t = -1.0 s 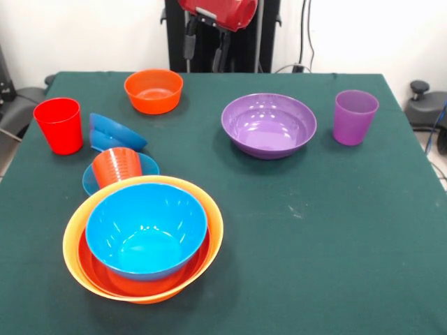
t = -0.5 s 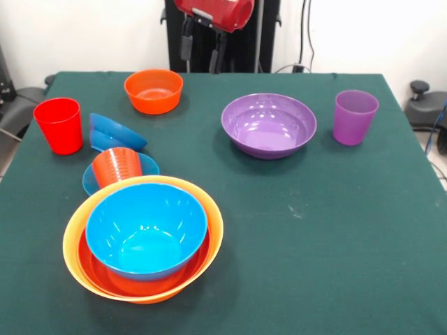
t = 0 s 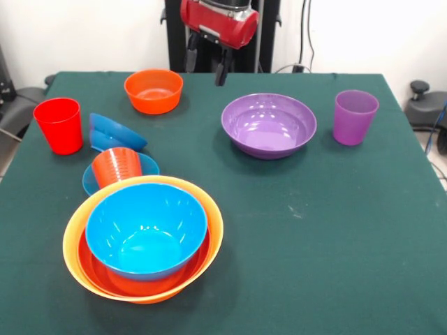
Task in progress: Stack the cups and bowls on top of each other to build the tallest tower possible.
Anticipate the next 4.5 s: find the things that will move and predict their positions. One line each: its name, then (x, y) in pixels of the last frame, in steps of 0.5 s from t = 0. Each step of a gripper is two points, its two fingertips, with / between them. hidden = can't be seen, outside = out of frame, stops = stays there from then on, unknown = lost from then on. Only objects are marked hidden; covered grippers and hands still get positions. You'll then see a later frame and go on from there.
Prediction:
small orange bowl: (154, 91) (154, 91) (154, 91) (154, 91) (154, 91) (154, 91) (154, 91) (144, 89) stops
gripper: (218, 85)/(196, 75) (205, 92)/(184, 81) (171, 83)/(151, 70) (163, 90)/(144, 79) (186, 104)/(167, 96) (199, 106)/(180, 99) (188, 95)/(170, 87) (175, 87)/(158, 78) (178, 94)/(161, 86) (177, 98)/(173, 97)

